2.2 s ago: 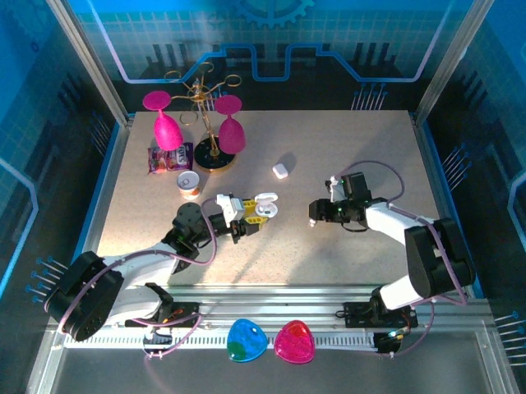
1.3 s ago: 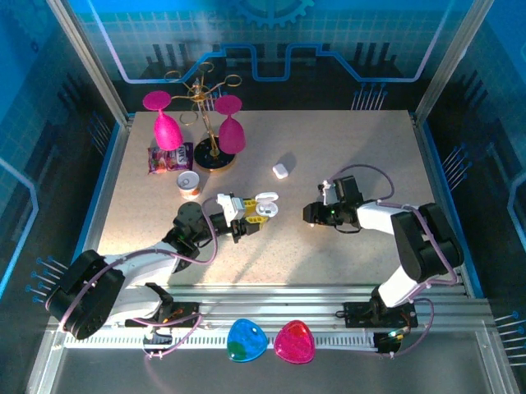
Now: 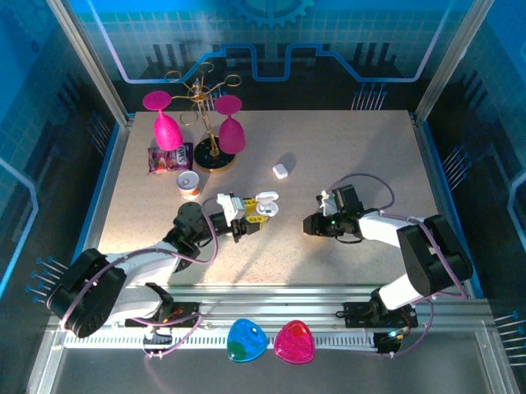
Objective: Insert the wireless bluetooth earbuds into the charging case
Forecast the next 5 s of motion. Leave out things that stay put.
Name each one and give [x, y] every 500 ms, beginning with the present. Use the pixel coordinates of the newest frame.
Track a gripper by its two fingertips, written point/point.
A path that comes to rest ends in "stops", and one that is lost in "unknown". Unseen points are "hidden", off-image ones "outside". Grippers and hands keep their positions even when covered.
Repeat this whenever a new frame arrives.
white earbud: hidden [304, 232] [305, 232] [306, 232] hidden [274, 204] [274, 203] [270, 204] [273, 204] stops
robot's right gripper: [303, 228]/[310, 228] [301, 227]/[307, 228] [302, 228]/[306, 229] [307, 224]/[311, 224] [297, 202]/[300, 201] [278, 201]/[281, 199] [279, 201]/[282, 198] [276, 202]/[280, 199] [277, 203]/[281, 200] [275, 203]/[282, 199] [283, 202]/[290, 197]

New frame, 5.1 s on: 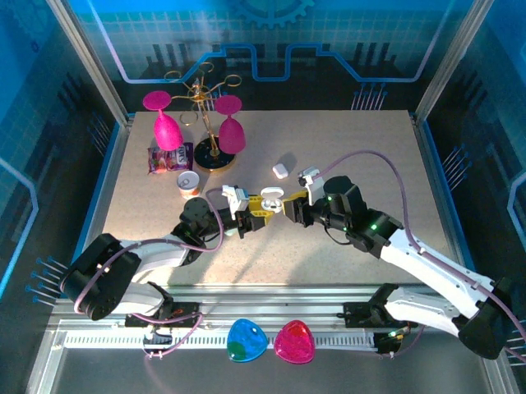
white charging case: [272, 199] [273, 202] [273, 207] [272, 207] [272, 201] [277, 195] [299, 195] [311, 195] hidden [316, 191] [316, 190]
robot's left gripper: [269, 203]/[272, 211] [270, 205]/[273, 213] [269, 206]/[272, 216] [268, 204]/[271, 214] [270, 196]/[273, 205] [270, 194]/[273, 203] [263, 191]/[273, 219] [247, 201]/[262, 226] [230, 202]/[251, 223] [219, 219]/[237, 237] [222, 223]/[236, 237]
robot's right gripper: [284, 202]/[291, 198] [283, 197]/[295, 191] [273, 189]/[295, 180] [279, 202]/[299, 191] [269, 202]/[276, 204] [272, 199]/[273, 201] [297, 192]/[300, 194] [309, 193]/[313, 196] [312, 189]/[325, 196] [319, 185]/[339, 192] [323, 189]/[343, 195]

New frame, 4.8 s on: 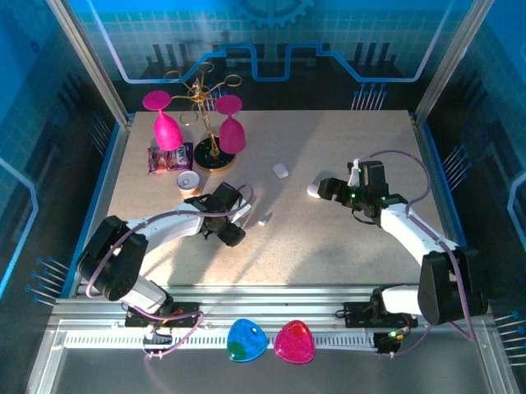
mint green charging case: hidden hidden [254, 211] [270, 209] [270, 211] [271, 212] [272, 209] [274, 202] [275, 188] [276, 184] [276, 183]
robot's left gripper: [221, 221]/[237, 236] [226, 227]/[233, 235] [247, 213]/[253, 221] [265, 209]/[269, 219] [268, 213]/[271, 223] [268, 213]/[272, 223] [266, 206]/[273, 225] [259, 194]/[272, 219] [266, 183]/[275, 207] [274, 181]/[280, 199] [276, 180]/[282, 199]
robot's right gripper: [321, 188]/[342, 194] [324, 190]/[344, 196] [315, 194]/[331, 201] [282, 210]/[293, 218] [274, 208]/[281, 214] [275, 208]/[279, 212] [275, 208]/[277, 210] [282, 196]/[283, 198] [286, 183]/[285, 185] [286, 178]/[285, 180] [287, 177]/[285, 180]

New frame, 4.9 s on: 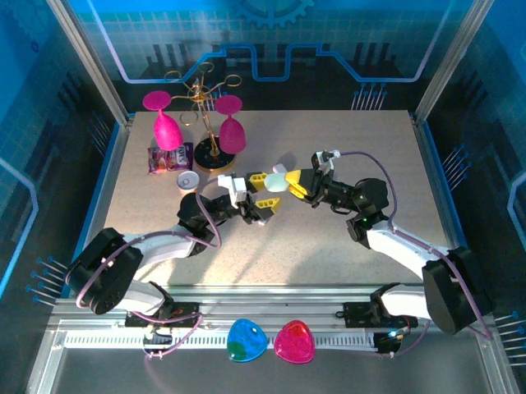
mint green charging case: [276, 182] [276, 184] [277, 186] [277, 187] [276, 188] [276, 189] [275, 192] [278, 203] [277, 205] [275, 203] [265, 193]
robot's left gripper: [276, 180]/[281, 198] [276, 180]/[282, 199] [277, 181]/[282, 195] [279, 183]/[282, 196] [279, 182]/[283, 198] [279, 184]/[282, 195] [276, 190]/[279, 200] [278, 202]/[279, 212] [278, 206]/[279, 216] [278, 208]/[278, 218] [265, 195]/[267, 204]
robot's right gripper: [287, 177]/[285, 180] [287, 179]/[285, 181] [287, 181]/[285, 183] [287, 181]/[285, 184] [287, 182]/[285, 184] [289, 178]/[284, 187] [284, 194]/[293, 187] [284, 212]/[299, 196] [286, 203]/[302, 189] [289, 201]/[306, 188] [300, 196]/[318, 187]

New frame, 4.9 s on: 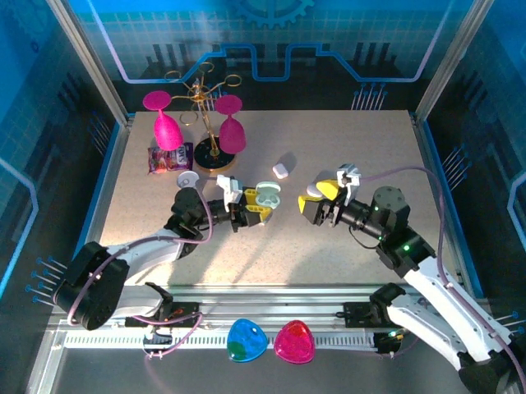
mint green charging case: [268, 195] [252, 187] stops
robot's left gripper: [269, 198]/[270, 208] [254, 189]/[257, 199] stops
robot's right gripper: [301, 197]/[317, 185] [289, 207]/[309, 206] [261, 202]/[275, 201] [244, 201]/[255, 199] [240, 203]/[251, 201] [252, 217]/[263, 215] [252, 229]/[262, 226] [252, 216]/[263, 213] [253, 224]/[263, 221] [259, 227]/[267, 225] [261, 229]/[268, 227]

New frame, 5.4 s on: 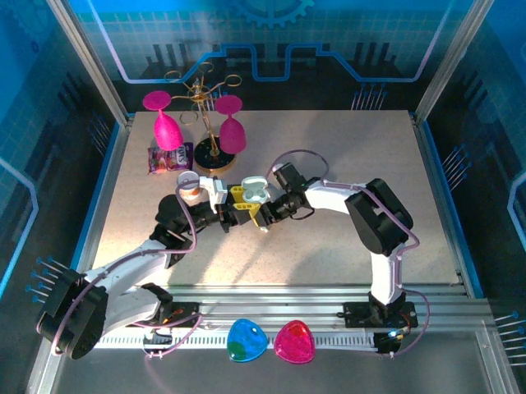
robot's left gripper: [256, 193]/[259, 202] [256, 193]/[259, 202] [256, 193]/[259, 202] [256, 192]/[259, 201] [255, 190]/[259, 200] [256, 190]/[259, 199] [256, 190]/[259, 199] [258, 188]/[262, 196] [267, 188]/[272, 196] [275, 189]/[280, 197] [274, 188]/[279, 196]
robot's right gripper: [256, 223]/[263, 220] [258, 228]/[263, 225] [260, 230]/[264, 229] [268, 225]/[270, 224] [311, 205]/[315, 205] [324, 202]/[325, 202] [324, 203]/[324, 203] [311, 192]/[311, 192] [288, 183]/[288, 183] [274, 185]/[274, 185] [272, 186]/[272, 186]

